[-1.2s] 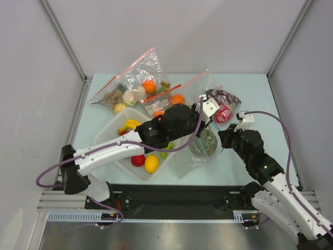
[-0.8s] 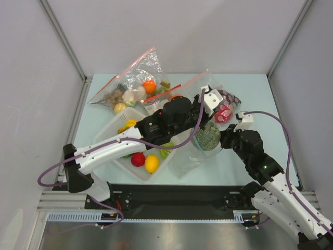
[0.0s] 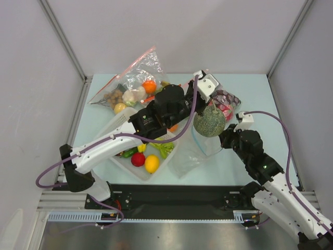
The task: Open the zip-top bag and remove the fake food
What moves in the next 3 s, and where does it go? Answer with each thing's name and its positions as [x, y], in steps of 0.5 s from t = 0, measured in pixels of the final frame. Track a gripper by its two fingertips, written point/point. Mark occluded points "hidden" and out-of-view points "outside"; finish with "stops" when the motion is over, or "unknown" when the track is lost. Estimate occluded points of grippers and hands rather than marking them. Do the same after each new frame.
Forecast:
green netted melon: [209, 121] [186, 121] [157, 134] [155, 145] [155, 149] [153, 150] [151, 151]
clear zip-top bag with blue zipper: [196, 148] [197, 148] [197, 147] [197, 147] [202, 149] [210, 152] [218, 157]
yellow lemon: [152, 164] [152, 164] [152, 164] [151, 165] [148, 168] [147, 170] [146, 171]
robot's left gripper: [215, 91]/[215, 91] [184, 72]/[184, 72] [157, 106]/[157, 106] [155, 119]/[155, 119] [152, 120]/[166, 126] [138, 113]/[157, 119] [125, 113]/[145, 117]
robot's right gripper: [219, 132]/[219, 132] [219, 132]/[219, 132] [219, 132]/[219, 132] [218, 132]/[218, 132] [218, 132]/[218, 132] [219, 130]/[232, 130] [231, 124]/[251, 127]

